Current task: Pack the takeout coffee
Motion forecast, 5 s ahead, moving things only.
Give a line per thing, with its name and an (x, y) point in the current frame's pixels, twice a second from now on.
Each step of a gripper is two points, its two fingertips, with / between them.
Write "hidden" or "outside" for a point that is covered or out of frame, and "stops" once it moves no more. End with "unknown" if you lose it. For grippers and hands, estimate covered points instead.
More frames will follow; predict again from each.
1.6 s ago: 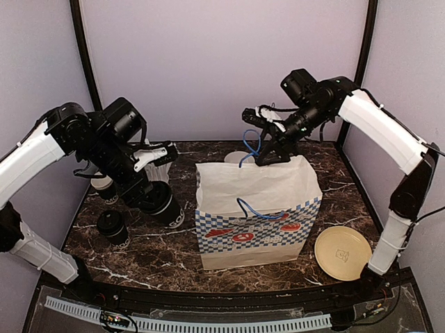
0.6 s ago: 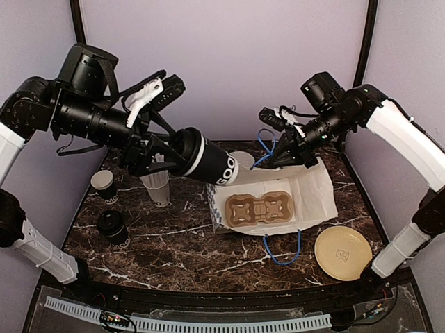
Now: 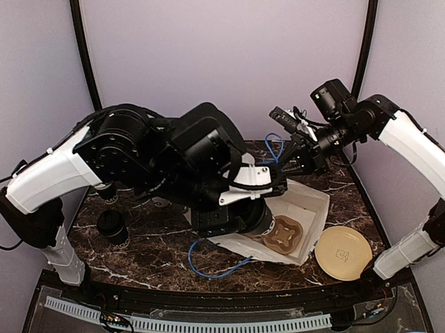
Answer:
checkered paper bag with blue handles: (257, 219) (256, 223) (255, 226) (253, 230) (249, 234) (249, 230) (248, 232) (247, 235) (250, 232) (250, 231) (245, 233)
brown cardboard cup carrier: (271, 231) (269, 238) (267, 245) (265, 253) (262, 255) (260, 252) (262, 245) (263, 243) (263, 242) stops
robot's left gripper: (238, 191)/(243, 227) (237, 197)/(236, 231) (239, 217)/(234, 248) (241, 217)/(236, 248) (238, 216)/(235, 247) (240, 214)/(238, 245) (238, 214)/(238, 245) (223, 215)/(222, 246) (229, 209)/(228, 238) (231, 209)/(229, 237) (232, 213)/(229, 241)
robot's right gripper: (272, 174)/(272, 174) (271, 189)/(270, 188) (273, 199)/(272, 198) (300, 182)/(291, 163) (323, 252)/(314, 227) (313, 248)/(309, 221) (314, 226)/(315, 200) (321, 235)/(320, 208) (314, 232)/(313, 207) (312, 234)/(310, 209) (306, 233)/(304, 208)

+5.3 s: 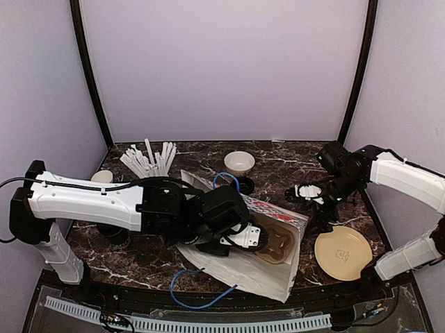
checkered paper bag with blue handles: (243, 236) (248, 230) (256, 212) (258, 206) (258, 206) (259, 208) (260, 207) (260, 201) (259, 196) stops
brown cardboard cup carrier: (261, 239) (260, 238) (264, 231) hidden hidden (266, 231) (264, 230) hidden hidden hidden hidden
robot's left gripper: (232, 214)/(228, 241) (234, 213)/(229, 239) (245, 206)/(240, 230) (248, 201)/(245, 223) (246, 204)/(245, 226) (244, 201)/(244, 226) (239, 170)/(242, 204) (171, 104)/(192, 134) (118, 182)/(147, 196) (93, 213)/(122, 217) (100, 214)/(125, 215)
robot's right gripper: (305, 235)/(303, 210) (303, 237)/(300, 214) (313, 236)/(307, 217) (319, 237)/(309, 219) (319, 238)/(309, 220) (318, 230)/(308, 212) (314, 220)/(306, 203) (309, 201)/(309, 182) (300, 187)/(308, 170) (306, 187)/(315, 169) (307, 195)/(315, 176)

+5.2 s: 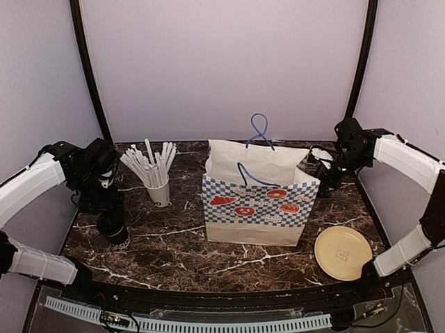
black lidded coffee cup: (113, 228) (113, 229) (124, 223) (164, 229) (203, 247) (209, 249) stops
robot's left gripper: (97, 213)/(123, 214) (96, 221)/(121, 221) (101, 218)/(122, 218) (149, 211)/(167, 221) (196, 229)/(210, 248) (202, 230)/(220, 258) (165, 189)/(186, 216) (140, 157)/(168, 165) (132, 149)/(158, 152) (129, 155)/(153, 159) (131, 158)/(155, 164)
robot's right gripper: (307, 195)/(315, 176) (307, 197)/(315, 178) (308, 199)/(316, 180) (319, 197)/(328, 179) (331, 227)/(338, 204) (317, 237)/(318, 212) (325, 228)/(323, 201) (317, 234)/(298, 200) (226, 262)/(208, 229) (209, 254)/(197, 225) (214, 258)/(202, 232)

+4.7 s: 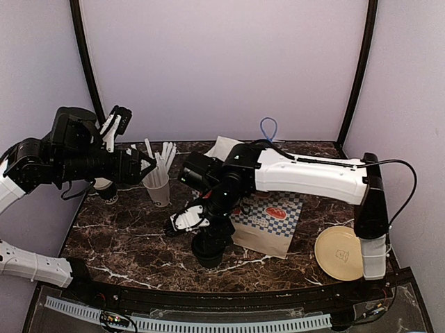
checkered paper bag with blue handles: (253, 198) (253, 198) (253, 198) (253, 198) (253, 198) (253, 198) (252, 200) (252, 202) (246, 202) (244, 203) (249, 221)
black lidded coffee cup: hidden hidden hidden hidden hidden hidden hidden hidden (223, 219) (221, 219) (222, 229)
black lidded coffee cup: (209, 249) (209, 249) (205, 253) (234, 165) (291, 121) (286, 145) (278, 150) (268, 155) (263, 178) (265, 198) (282, 232)
robot's left gripper: (130, 157)/(155, 163) (132, 158)/(156, 165) (130, 156)/(155, 164) (135, 100)/(164, 112) (213, 114)/(230, 130) (232, 133)/(241, 151) (241, 148)/(243, 154) (233, 157)/(234, 158) (218, 158)/(218, 158) (205, 147)/(215, 158) (195, 114)/(213, 132)
robot's right gripper: (208, 253)/(196, 225) (214, 257)/(203, 233) (212, 257)/(202, 235) (239, 177)/(222, 143) (315, 129)/(312, 98) (302, 148)/(303, 124) (293, 150)/(293, 128) (280, 158)/(278, 134) (272, 181)/(266, 156) (273, 204)/(263, 178) (295, 245)/(279, 218)

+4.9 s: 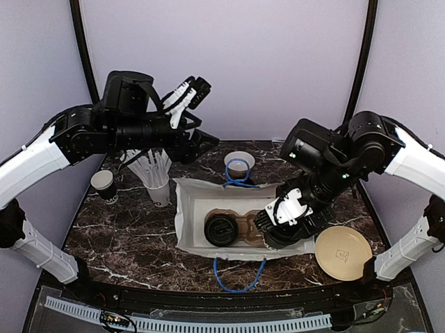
checkered paper bag with blue handles: (249, 219) (250, 232) (251, 238) (251, 243) (251, 242) (249, 230) (246, 208) (244, 197) (244, 195) stops
black lidded coffee cup: (222, 228) (223, 239) (223, 241) (223, 243) (223, 243) (224, 236) (222, 222) hidden hidden hidden hidden
black lidded coffee cup: (282, 232) (280, 232) (273, 233) (267, 234) (265, 233) (264, 230) hidden hidden hidden hidden hidden
robot's left gripper: (200, 123)/(217, 142) (187, 100)/(208, 121) (179, 106)/(200, 128) (169, 106)/(189, 126) (171, 114)/(189, 134) (169, 113)/(188, 133) (169, 112)/(188, 133) (168, 116)/(186, 137) (167, 121)/(185, 141) (164, 114)/(183, 133) (167, 108)/(186, 126)
robot's right gripper: (293, 238)/(278, 211) (288, 241)/(273, 214) (288, 255)/(270, 230) (277, 248)/(263, 223) (273, 246)/(261, 222) (270, 241)/(260, 217) (265, 232)/(257, 208) (262, 219)/(257, 197) (260, 218)/(256, 198) (254, 223)/(251, 201) (253, 219)/(252, 199)

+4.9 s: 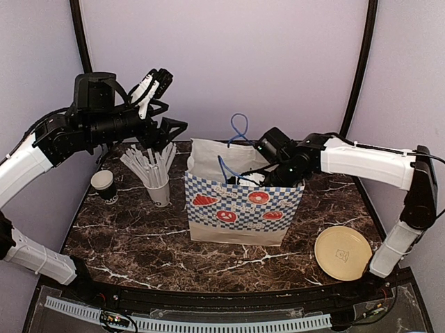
checkered paper bag with blue handles: (243, 193) (243, 194) (248, 199) (250, 202) stops
white paper-wrapped straw: (154, 167) (154, 167) (154, 167) (154, 167) (154, 167) (154, 167) (154, 167) (154, 167) (154, 167) (154, 167) (146, 149)
robot's left gripper: (167, 108)/(185, 126) (167, 110)/(186, 127) (170, 114)/(189, 133) (174, 119)/(193, 138) (137, 104)/(164, 118) (108, 113)/(138, 121) (119, 115)/(146, 124) (127, 139)/(141, 142) (132, 138)/(145, 138) (143, 139)/(152, 139) (151, 138)/(151, 138)
robot's right gripper: (253, 218)/(252, 197) (254, 227)/(251, 200) (259, 226)/(253, 197) (255, 176)/(249, 145) (312, 114)/(321, 98) (339, 107)/(359, 107) (342, 98)/(362, 99) (336, 103)/(353, 100) (334, 106)/(349, 101) (333, 109)/(348, 104) (333, 111)/(347, 105)

